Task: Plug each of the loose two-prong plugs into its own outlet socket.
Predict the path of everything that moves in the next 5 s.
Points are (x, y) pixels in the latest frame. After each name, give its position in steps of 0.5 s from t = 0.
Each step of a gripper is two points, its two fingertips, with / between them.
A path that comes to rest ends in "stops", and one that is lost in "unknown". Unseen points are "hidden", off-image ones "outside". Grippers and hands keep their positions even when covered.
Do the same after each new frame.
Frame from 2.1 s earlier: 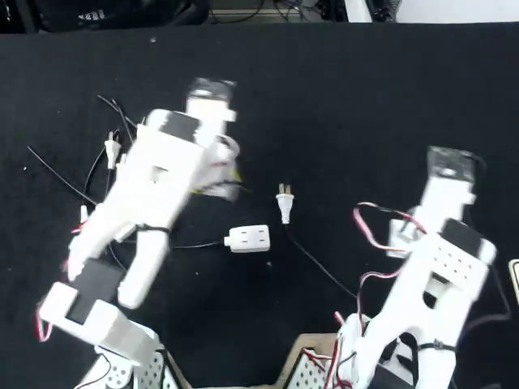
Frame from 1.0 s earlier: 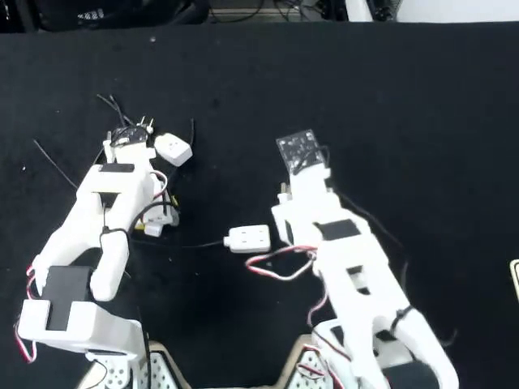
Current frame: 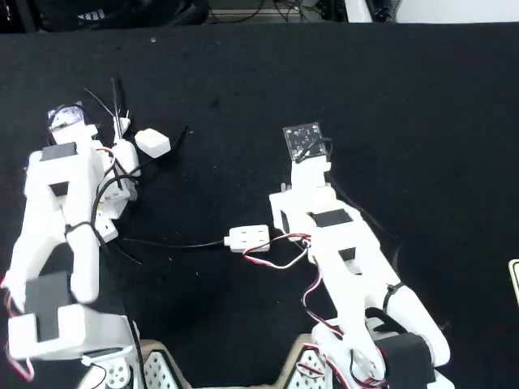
white two-prong plug: (285, 203) (286, 203) (291, 200) (294, 198) (296, 199) (295, 203) hidden hidden (308, 199) hidden (226, 214)
white outlet socket: (115, 199) (157, 217) (171, 225) (158, 223) (142, 218) (131, 215) (131, 215) (131, 215) (131, 215) hidden hidden
left gripper: (130, 193)/(97, 209) (158, 192)/(127, 202) (180, 203)/(149, 210) (175, 204)/(144, 213) (157, 194)/(124, 207) (149, 190)/(115, 204) (164, 201)/(131, 209) (176, 207)/(136, 214) (176, 207)/(136, 214) (165, 202)/(130, 211) (169, 199)/(133, 205)
right gripper: (278, 206)/(294, 203) (279, 206)/(294, 203) (283, 202)/(299, 199) (287, 200)/(303, 197) (289, 201)/(304, 198) (289, 205)/(304, 202) (294, 206)/(309, 202) (305, 200)/(319, 198) (302, 200)/(316, 198) (258, 204)/(271, 196) (232, 215)/(243, 205)

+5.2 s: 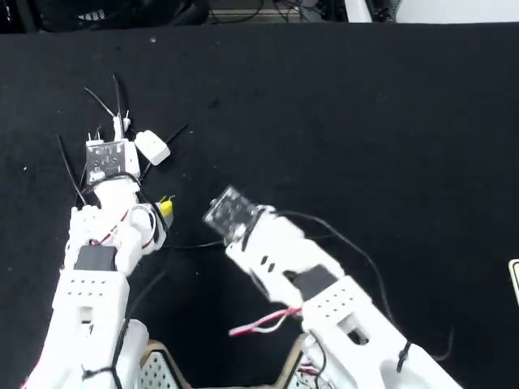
white two-prong plug: (226, 214) (216, 225) (207, 236) (203, 240) (202, 240) (202, 239) (202, 239) hidden hidden hidden hidden
left gripper: (171, 198)/(135, 203) (180, 198)/(143, 201) (189, 198)/(151, 200) (194, 200)/(156, 200) (196, 201)/(158, 200) (197, 203)/(160, 201) (188, 201)/(150, 200) (164, 194)/(124, 195) (150, 190)/(111, 195) (143, 188)/(105, 199) (143, 188)/(105, 199)
right gripper: (221, 220)/(232, 208) (213, 231)/(223, 220) (204, 243)/(214, 231) (201, 248)/(210, 236) (201, 247)/(211, 236) (201, 247)/(211, 236) (212, 242)/(223, 231) (241, 230)/(252, 219) (256, 220)/(268, 211) (263, 212)/(277, 206) (263, 218)/(277, 212)

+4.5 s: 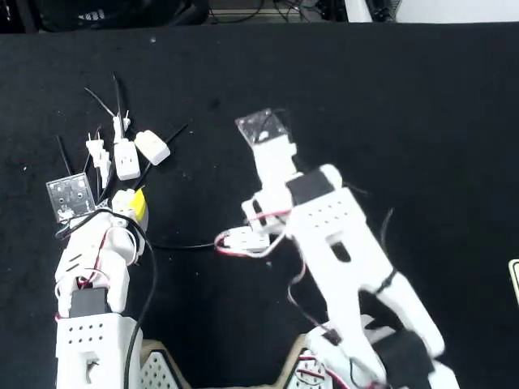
white outlet socket: (248, 239) (248, 239) (248, 239) (248, 239) (249, 239) (250, 238) (250, 239) (250, 239) (250, 239) (254, 233) (306, 195)
left gripper: (143, 188)/(105, 199) (143, 188)/(105, 199) (143, 188)/(105, 199) (143, 188)/(105, 199) (143, 188)/(105, 199) (143, 188)/(105, 199) (136, 188)/(100, 201) (111, 189)/(78, 209) (96, 189)/(65, 213) stops
right gripper: (263, 212)/(277, 206) (263, 218)/(277, 212) (263, 224)/(277, 218) (263, 229)/(277, 224) (261, 230)/(275, 225) (259, 231)/(273, 226) (260, 233)/(272, 226) (262, 236)/(269, 225) (264, 239)/(266, 225) (267, 235)/(269, 221) (314, 199)/(322, 189)

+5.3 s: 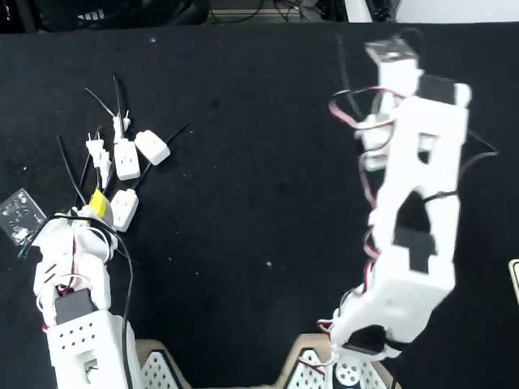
white outlet socket: (374, 151) (431, 152) (445, 156) stops
left gripper: (96, 189)/(65, 213) (96, 189)/(65, 213) (96, 189)/(65, 213) (96, 189)/(65, 213) (96, 189)/(65, 213) (96, 189)/(65, 213) (96, 189)/(65, 213) (96, 189)/(65, 213) (93, 179)/(57, 200) (101, 179)/(60, 196) (111, 190)/(69, 208)
right gripper: (378, 154)/(392, 151) (436, 155)/(451, 153) (451, 157)/(465, 156) (446, 153)/(467, 155) (431, 143)/(457, 146) (400, 126)/(429, 128) (369, 108)/(400, 109) (295, 148)/(323, 143) (253, 190)/(277, 179) (253, 199)/(277, 188) (253, 201)/(277, 190)

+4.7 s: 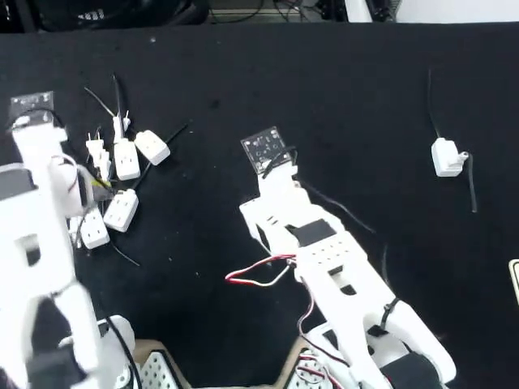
white outlet socket: (93, 227) (93, 227) (93, 228) (93, 229) (93, 232) (94, 233) (90, 234) (90, 235) (91, 235) (85, 230) (95, 212)
left gripper: (107, 183)/(65, 199) (114, 194)/(71, 215) (113, 200)/(71, 220) (109, 203)/(70, 221) (88, 194)/(63, 206) (119, 212)/(79, 233) (112, 216)/(71, 235) (109, 217)/(71, 235) (109, 217)/(71, 235) (101, 216)/(69, 230) (114, 196)/(81, 210)
right gripper: (253, 201)/(277, 190) (253, 201)/(277, 190) (253, 201)/(277, 190) (253, 201)/(277, 190) (253, 201)/(277, 190) (253, 201)/(277, 190) (253, 201)/(277, 190) (253, 201)/(277, 190) (253, 201)/(277, 190) (253, 201)/(277, 190) (263, 198)/(287, 188)

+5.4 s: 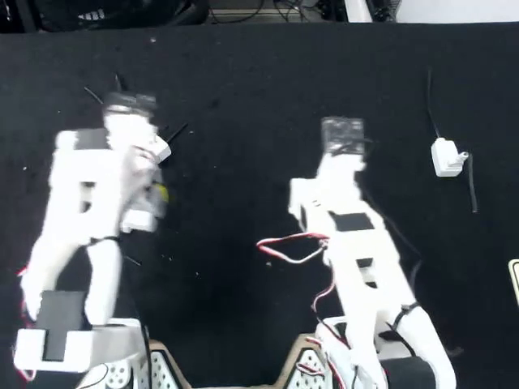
white outlet socket: (141, 213) (185, 238) (197, 245) (223, 254) (245, 240) (250, 237) (250, 237) (250, 236) (250, 235) (245, 256) (234, 278)
left gripper: (165, 198)/(130, 207) (190, 226)/(155, 224) (183, 230)/(147, 228) (211, 258)/(182, 248) (241, 251)/(213, 247) (233, 232)/(201, 232) (214, 209)/(179, 213) (199, 194)/(161, 200) (198, 205)/(164, 214) (192, 226)/(158, 233) (183, 223)/(146, 229)

